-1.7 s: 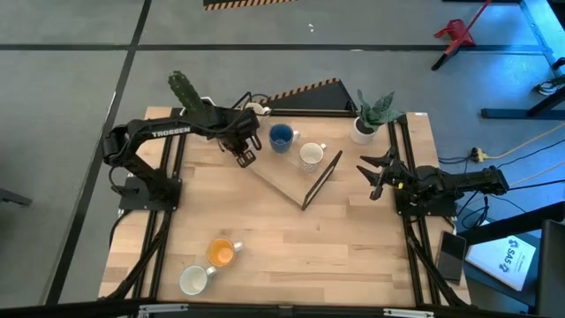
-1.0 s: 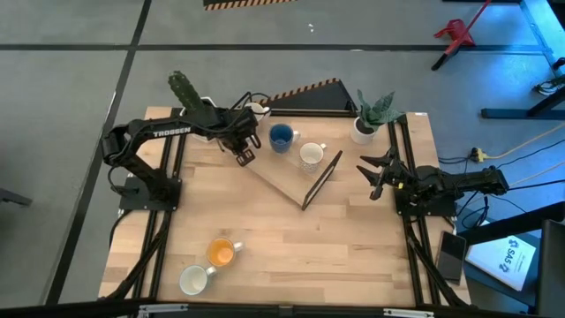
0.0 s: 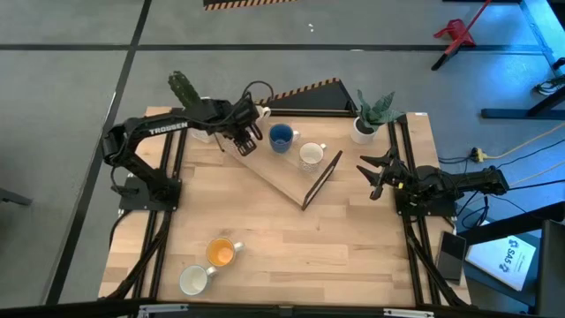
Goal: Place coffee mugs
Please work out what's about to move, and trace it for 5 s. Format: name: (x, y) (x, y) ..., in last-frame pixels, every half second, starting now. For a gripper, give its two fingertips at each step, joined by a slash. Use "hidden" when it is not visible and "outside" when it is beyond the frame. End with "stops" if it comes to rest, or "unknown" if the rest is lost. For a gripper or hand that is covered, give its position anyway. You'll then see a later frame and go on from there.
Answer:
orange mug with white handle: (222, 254) (222, 254) (222, 254) (223, 253) (227, 251) (243, 237) (261, 192) (265, 170) (266, 167) stops
robot's left gripper: (241, 130)/(245, 136) (246, 165)/(248, 172) (229, 230)/(232, 239) (219, 238)/(223, 245) (219, 246)/(220, 250) (236, 229)/(236, 229) (254, 179)/(254, 179) (261, 160)/(261, 160) (260, 157)/(260, 158) (259, 154)/(260, 155) (260, 151)/(260, 152)

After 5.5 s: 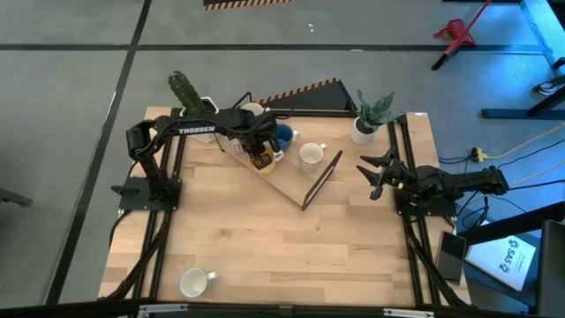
robot's left gripper: (259, 151)/(260, 152) (260, 150)/(262, 154) (261, 149)/(263, 154) (262, 142)/(264, 147) (233, 221)/(234, 227) (206, 265)/(208, 272) (195, 268)/(196, 275) (199, 274)/(201, 280) (195, 257)/(197, 263) (195, 264)/(197, 272) (197, 264)/(199, 274)

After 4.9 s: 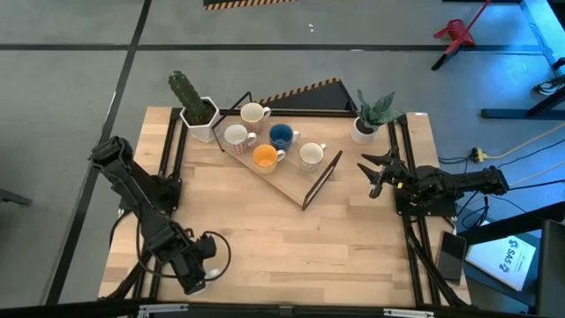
pale blue mug with white interior: (197, 280) (198, 269) (229, 239) (260, 208) (278, 191) (290, 184) stops
robot's left gripper: (197, 264)/(199, 274) (196, 258)/(197, 263) (212, 246)/(213, 247) (254, 200)/(254, 201) (278, 176)/(278, 177) (288, 172)/(288, 173) (289, 168)/(289, 169) (290, 167)/(290, 168) stops

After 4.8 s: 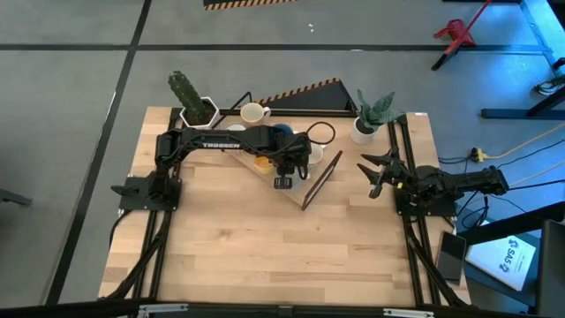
robot's left gripper: (293, 165)/(293, 168) (293, 167)/(293, 170) (293, 169)/(293, 170) (293, 168)/(293, 171) (293, 168)/(293, 172) (296, 165)/(296, 170) (295, 160)/(295, 165) (297, 165)/(296, 169) (307, 150)/(308, 155) (295, 119)/(296, 126) (242, 117)/(242, 123)
robot's right gripper: (358, 164)/(362, 156) (358, 164)/(362, 156) (358, 164)/(362, 156) (358, 164)/(362, 156) (358, 164)/(362, 156) (358, 164)/(362, 156) (358, 164)/(362, 156) (358, 164)/(362, 156) (358, 164)/(362, 156) (357, 168)/(360, 160) (388, 159)/(390, 149)

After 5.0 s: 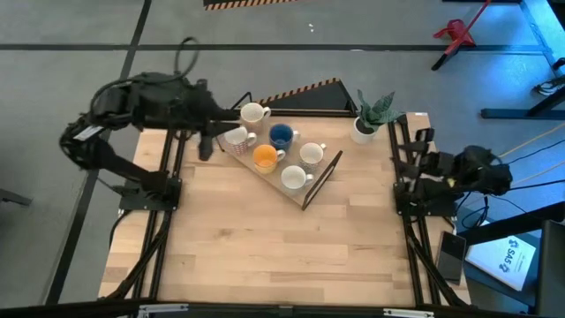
robot's left gripper: (242, 117)/(242, 123) (220, 147)/(220, 152) (217, 163)/(217, 167) (216, 168)/(215, 172) (224, 176)/(223, 179) stops
robot's right gripper: (388, 159)/(390, 149) (393, 158)/(395, 148) (378, 165)/(380, 155) (364, 177)/(365, 167) (361, 179)/(362, 169) (357, 184)/(357, 174) (355, 186)/(356, 177) (359, 202)/(357, 192) (355, 188)/(356, 178) stops

